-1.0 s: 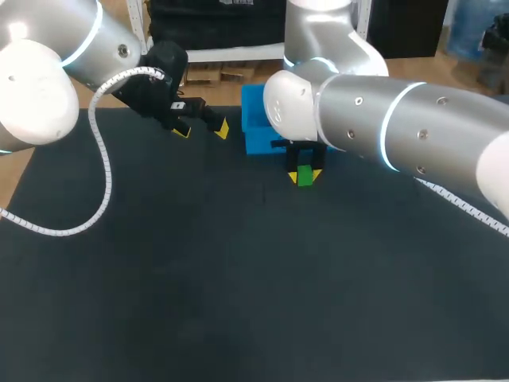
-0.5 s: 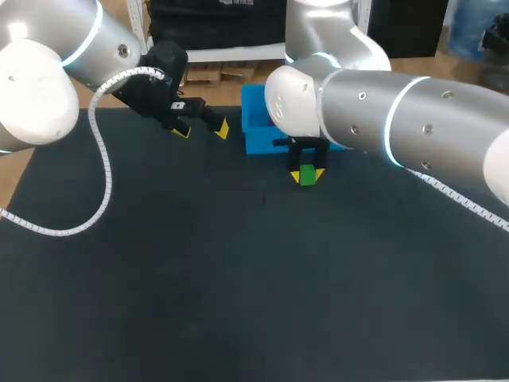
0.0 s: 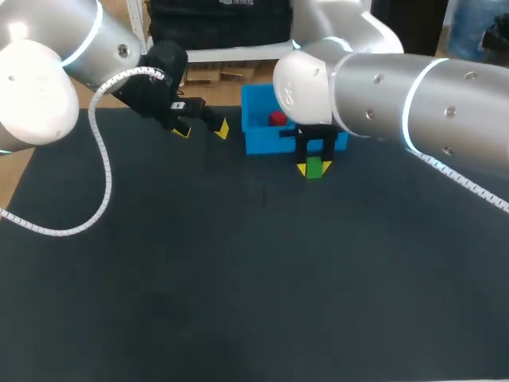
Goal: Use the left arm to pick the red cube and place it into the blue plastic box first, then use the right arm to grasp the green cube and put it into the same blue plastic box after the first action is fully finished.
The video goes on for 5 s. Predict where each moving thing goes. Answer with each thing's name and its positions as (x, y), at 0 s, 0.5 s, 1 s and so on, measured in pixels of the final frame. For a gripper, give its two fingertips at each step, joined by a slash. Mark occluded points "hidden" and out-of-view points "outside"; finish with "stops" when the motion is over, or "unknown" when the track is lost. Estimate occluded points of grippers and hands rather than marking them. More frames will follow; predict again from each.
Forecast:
green cube: (314, 168) (319, 159) (324, 148) (328, 135) (329, 123) (329, 110) (328, 100) (331, 89) (329, 83) (324, 79) (322, 82)
robot's right gripper: (306, 174)/(320, 172) (310, 166)/(325, 164) (317, 153)/(331, 151) (319, 142)/(334, 140) (319, 130)/(335, 128) (320, 117)/(335, 115) (319, 106)/(334, 103) (322, 96)/(337, 93) (320, 88)/(334, 85) (315, 86)/(329, 84) (313, 88)/(327, 86)

